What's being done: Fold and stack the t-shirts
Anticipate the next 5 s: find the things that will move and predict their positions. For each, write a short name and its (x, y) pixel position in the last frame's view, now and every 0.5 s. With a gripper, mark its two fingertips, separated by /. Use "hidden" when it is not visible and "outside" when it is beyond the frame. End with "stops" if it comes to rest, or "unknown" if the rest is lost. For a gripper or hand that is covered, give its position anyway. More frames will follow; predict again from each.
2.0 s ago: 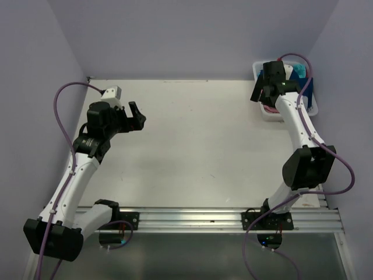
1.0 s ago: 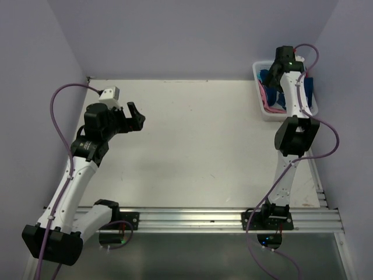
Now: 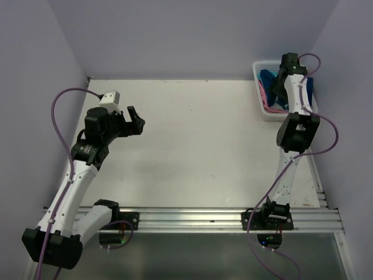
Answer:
navy blue t-shirt with cartoon print: (287, 90) (281, 92) (257, 102) (220, 120) (194, 130) (185, 123) (187, 123) (190, 124) (191, 127) (192, 130) (192, 135)
robot's left gripper: (123, 122)/(144, 121) (123, 123)/(143, 121) (123, 123)/(143, 122) (127, 123)/(146, 122) (136, 130)/(153, 132) (149, 153)/(164, 155) (149, 142)/(165, 138) (164, 148)/(174, 139) (174, 148)/(175, 135) (178, 139)/(174, 124) (179, 134)/(177, 127)
robot's right gripper: (274, 96)/(287, 103) (276, 100)/(277, 100) (277, 66)/(278, 66) (212, 98)/(212, 98) (192, 107)/(192, 107) (187, 94)/(187, 94) (189, 99)/(189, 99) (192, 101)/(192, 101) (192, 103)/(192, 103) (193, 105)/(193, 105) (193, 109)/(193, 109)

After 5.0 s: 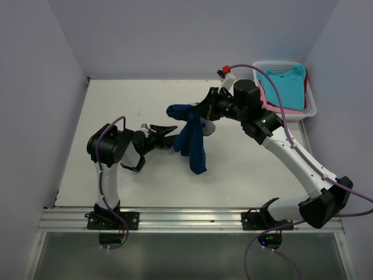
navy blue t-shirt with cartoon print: (192, 135) (194, 136) (195, 136) (195, 135) (196, 134) (195, 131) (194, 131) (193, 131) (193, 132) (180, 121) (164, 115)
robot's left gripper: (179, 134)/(177, 127) (178, 131)/(178, 131) (179, 133)/(177, 121) (174, 141)/(180, 128) (172, 153)/(178, 139) (181, 149)/(183, 134) (183, 142)/(181, 128) (182, 135)/(182, 135) (180, 117)/(180, 117) (168, 78)/(168, 78) (160, 62)/(160, 62)
robot's right gripper: (193, 109)/(193, 109) (194, 112)/(195, 112) (195, 112)/(195, 112) (196, 110)/(196, 110) (196, 110)/(196, 110) (195, 107)/(195, 107) (194, 107)/(194, 107) (194, 108)/(194, 108) (191, 111)/(207, 109) (215, 118)/(237, 120) (210, 130)/(230, 131)

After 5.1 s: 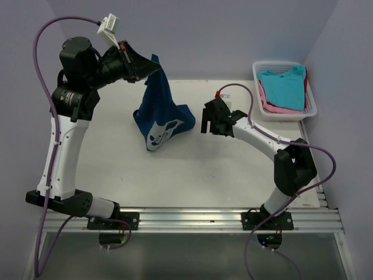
navy blue t-shirt with cartoon print: (161, 114) (155, 127) (144, 151) (149, 151) (150, 154) (164, 152) (167, 152) (163, 154) (163, 153) (165, 148) (169, 132)
robot's left gripper: (159, 64)/(159, 64) (122, 63)/(122, 63) (134, 67)/(134, 67) (133, 70)/(134, 70) (132, 76)/(132, 76) (125, 77)/(125, 77) (123, 67)/(123, 67) (125, 65)/(125, 65) (127, 72)/(127, 72) (128, 77)/(128, 77) (127, 79)/(128, 79)
robot's right gripper: (207, 130)/(226, 131) (194, 122)/(210, 126) (167, 131)/(176, 135) (146, 167)/(156, 168) (158, 173)/(158, 173) (212, 130)/(212, 130) (206, 176)/(216, 174) (201, 151)/(218, 149) (205, 141)/(214, 140) (200, 141)/(209, 140) (204, 141)/(204, 141)

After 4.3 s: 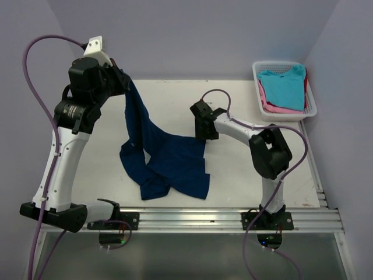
navy blue t-shirt with cartoon print: (163, 155) (167, 139) (172, 124) (175, 109) (174, 129) (177, 136) (167, 135) (168, 162) (172, 182) (178, 169) (182, 152)
robot's left gripper: (128, 77)/(128, 77) (127, 77)/(127, 77) (125, 80)/(126, 80) (101, 57)/(102, 57) (47, 73)/(47, 73) (128, 61)/(128, 62) (44, 107)/(44, 107) (83, 83)/(84, 83) (130, 113)/(130, 113) (126, 100)/(126, 100) (130, 87)/(130, 87)
robot's right gripper: (201, 139)/(211, 138) (203, 141)/(203, 141) (212, 122)/(212, 122) (272, 66)/(272, 66) (300, 76)/(300, 76) (229, 77)/(229, 77) (318, 109)/(318, 109) (263, 95)/(263, 95) (225, 116)/(225, 116) (237, 101)/(237, 101) (242, 93)/(242, 93)

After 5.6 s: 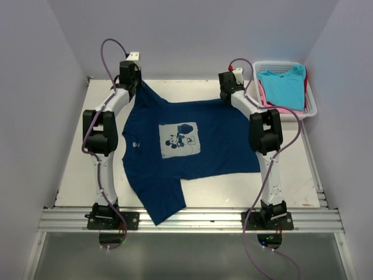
navy blue t-shirt with cartoon print: (182, 147) (182, 150) (182, 153) (183, 155) stops
robot's left gripper: (138, 81)/(138, 81) (133, 100)/(133, 100) (129, 108)/(129, 108) (129, 115)/(129, 115) (128, 123)/(128, 123) (128, 125)/(128, 125) (130, 133)/(130, 133) (119, 130)/(139, 126) (137, 122)/(139, 122) (146, 118)/(146, 118) (144, 123)/(144, 123)
robot's right gripper: (243, 98)/(243, 98) (247, 109)/(247, 109) (249, 111)/(249, 111) (246, 115)/(246, 115) (248, 123)/(248, 123) (252, 122)/(252, 122) (253, 122)/(253, 122) (246, 120)/(263, 120) (236, 115)/(236, 115) (207, 117)/(207, 117) (182, 127)/(182, 127)

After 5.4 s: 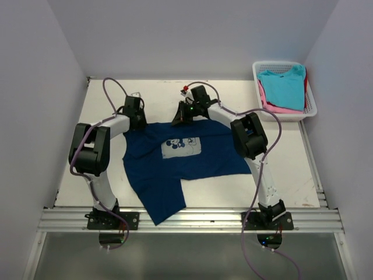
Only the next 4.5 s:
robot's right gripper: (171, 125)/(171, 125) (160, 135)/(160, 135) (165, 141)/(165, 141) (174, 153)/(174, 153) (169, 144)/(169, 144) (146, 145)/(146, 145) (150, 151)/(150, 151) (160, 164)/(160, 164) (150, 140)/(150, 140) (158, 148)/(158, 148)

